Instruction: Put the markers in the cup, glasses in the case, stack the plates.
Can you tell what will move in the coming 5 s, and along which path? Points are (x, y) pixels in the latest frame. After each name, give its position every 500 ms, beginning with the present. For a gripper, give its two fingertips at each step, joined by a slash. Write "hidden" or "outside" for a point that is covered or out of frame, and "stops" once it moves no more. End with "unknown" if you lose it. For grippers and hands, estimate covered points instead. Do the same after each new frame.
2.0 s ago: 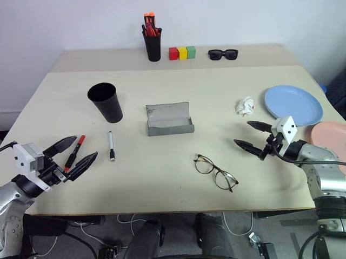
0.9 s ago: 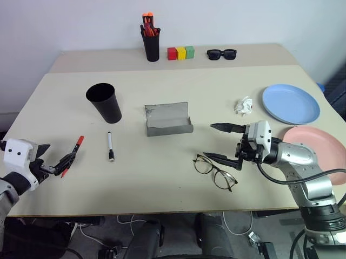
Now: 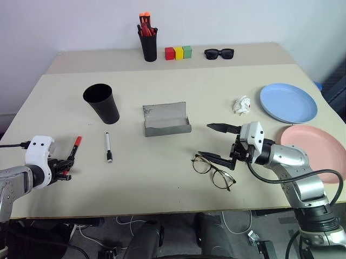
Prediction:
red and black marker: (72, 157) (28, 61) (60, 61) (85, 67) hidden (106, 97) stops
white marker with black cap: (109, 147) (111, 146) (110, 147) (109, 147) (109, 147) (108, 147) (108, 147) (119, 110) (130, 72) (73, 44) (83, 66)
left gripper: (69, 161)/(74, 160) (29, 67)/(33, 67) (61, 66)/(65, 67) (86, 70)/(94, 72) (84, 63)/(111, 69) (91, 125)/(114, 124) (104, 154)/(115, 154) (116, 121)/(123, 122) (128, 88)/(131, 89) (77, 61)/(81, 62) (85, 80)/(92, 80)
right gripper: (207, 125)/(198, 152) (209, 114)/(198, 140) (211, 108)/(199, 131) (213, 103)/(200, 126) (213, 103)/(200, 126) (211, 104)/(199, 127) (210, 106)/(198, 128) (210, 110)/(198, 132) (209, 113)/(199, 137) stops

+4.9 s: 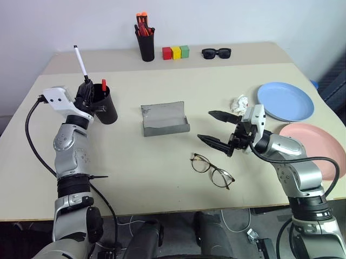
gray glasses case: (165, 119) (165, 119) (165, 119) (165, 119) (165, 121) (159, 135) (159, 133) (160, 132) stops
left gripper: (86, 79)/(90, 80) (81, 81)/(101, 79) (131, 74)/(152, 83) (167, 110)/(181, 124) (174, 130)/(178, 135) (162, 146)/(164, 148) (162, 139)/(164, 150) (148, 131)/(151, 151) (135, 132)/(138, 157) (132, 134)/(137, 160) (130, 137)/(136, 162)
right gripper: (208, 112)/(197, 135) (209, 112)/(197, 135) (210, 111)/(198, 133) (213, 112)/(201, 134) (215, 113)/(202, 133) (214, 111)/(201, 132) (214, 111)/(201, 133) (218, 135)/(209, 157) (220, 155)/(214, 174) (218, 160)/(215, 168) (215, 161)/(212, 163)

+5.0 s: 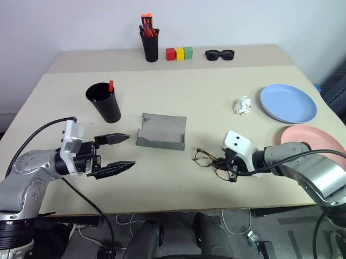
red and black marker: (110, 98) (110, 98) (110, 98) (106, 99) (104, 99) (103, 99) hidden hidden hidden (103, 99) (103, 99)
gray glasses case: (163, 132) (163, 132) (163, 132) (159, 133) (157, 133) (156, 133) (156, 134) (156, 135) (156, 135) (156, 136) (156, 141)
round-framed eyeglasses: (215, 165) (215, 161) (212, 141) (183, 119) (168, 124) (157, 135) (156, 138) (155, 140) stops
left gripper: (130, 137)/(136, 162) (129, 137)/(135, 163) (130, 137)/(135, 163) (130, 136)/(136, 162) (130, 137)/(136, 162) (129, 138)/(136, 162) (133, 122)/(139, 139) (138, 102)/(142, 110) (149, 89)/(151, 91) (157, 108)/(159, 109) (159, 120)/(161, 122)
right gripper: (215, 161)/(212, 163) (215, 157)/(213, 160) (213, 138)/(210, 141) (184, 117)/(182, 120) (169, 123)/(167, 125) (159, 135)/(157, 138) (174, 128)/(169, 138) (191, 119)/(182, 136) (202, 111)/(190, 131) (202, 108)/(189, 127) (204, 103)/(190, 121)

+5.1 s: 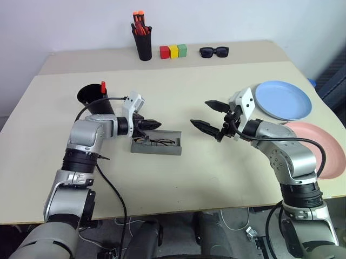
gray glasses case: (156, 142) (154, 147) (155, 140) (155, 141) (155, 141) (154, 144) (154, 143) (154, 146) (153, 155) (152, 161) (151, 163)
round-framed eyeglasses: (155, 142) (152, 147) (151, 147) (151, 147) (151, 147) (151, 148) (151, 148) (152, 152) (151, 156) hidden hidden
left gripper: (159, 122)/(161, 124) (154, 131)/(156, 132) (149, 133)/(151, 135) (152, 127)/(154, 129) (159, 109)/(162, 111) (157, 118)/(159, 119) (152, 114)/(154, 115) (154, 119)/(155, 120) (149, 134)/(152, 137) (149, 130)/(153, 133) (148, 109)/(157, 114)
right gripper: (205, 102)/(190, 120) (208, 100)/(193, 118) (207, 99)/(191, 117) (205, 99)/(190, 117) (203, 99)/(188, 117) (204, 100)/(189, 118) (204, 100)/(189, 118) (204, 100)/(189, 118) (204, 100)/(189, 118) (208, 99)/(192, 116) (213, 96)/(196, 112)

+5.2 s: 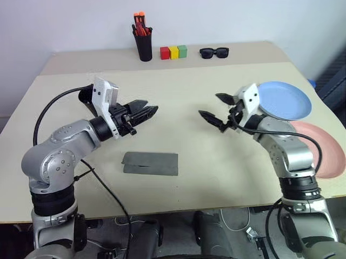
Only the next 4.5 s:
red and black marker: hidden (105, 99) (105, 99) (104, 99) (103, 100) (103, 100) (102, 100) (98, 101) stops
pink plate: (311, 150) (311, 150) (311, 149) (302, 134) (291, 114) (280, 95) (280, 95) (275, 93) stops
crumpled white tissue: hidden (237, 103) (237, 103) (237, 103) (236, 103) (236, 103) (236, 102) (247, 91) (274, 86) (289, 100)
left gripper: (148, 101)/(158, 106) (153, 112)/(161, 131) (154, 115)/(158, 139) (152, 115)/(158, 139) (150, 114)/(158, 136) (148, 113)/(158, 134) (148, 113)/(158, 134) (148, 114)/(159, 134) (145, 114)/(157, 134) (135, 118)/(147, 138)
right gripper: (215, 94)/(198, 111) (272, 125)/(251, 138) (284, 144)/(275, 151) (278, 130)/(270, 134) (269, 107)/(260, 111) (261, 84)/(249, 87) (240, 92)/(230, 97) (250, 90)/(246, 94) (270, 70)/(258, 76) (243, 66)/(222, 82)

